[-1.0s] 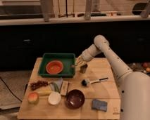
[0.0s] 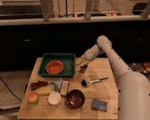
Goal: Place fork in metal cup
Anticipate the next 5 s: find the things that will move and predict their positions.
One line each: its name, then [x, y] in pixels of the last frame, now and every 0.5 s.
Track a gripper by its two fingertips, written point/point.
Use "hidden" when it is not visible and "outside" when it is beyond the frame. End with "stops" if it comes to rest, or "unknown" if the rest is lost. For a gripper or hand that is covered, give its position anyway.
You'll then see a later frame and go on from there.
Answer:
metal fork: [79, 65] [80, 65] [81, 64] [81, 64] [81, 64] [82, 65] [82, 67] stops
robot's right gripper: [79, 66]/[79, 65] [80, 66]/[80, 65] [81, 66]/[80, 65] [81, 66]/[80, 65] [82, 68]/[79, 62] [84, 71]/[78, 59] stops

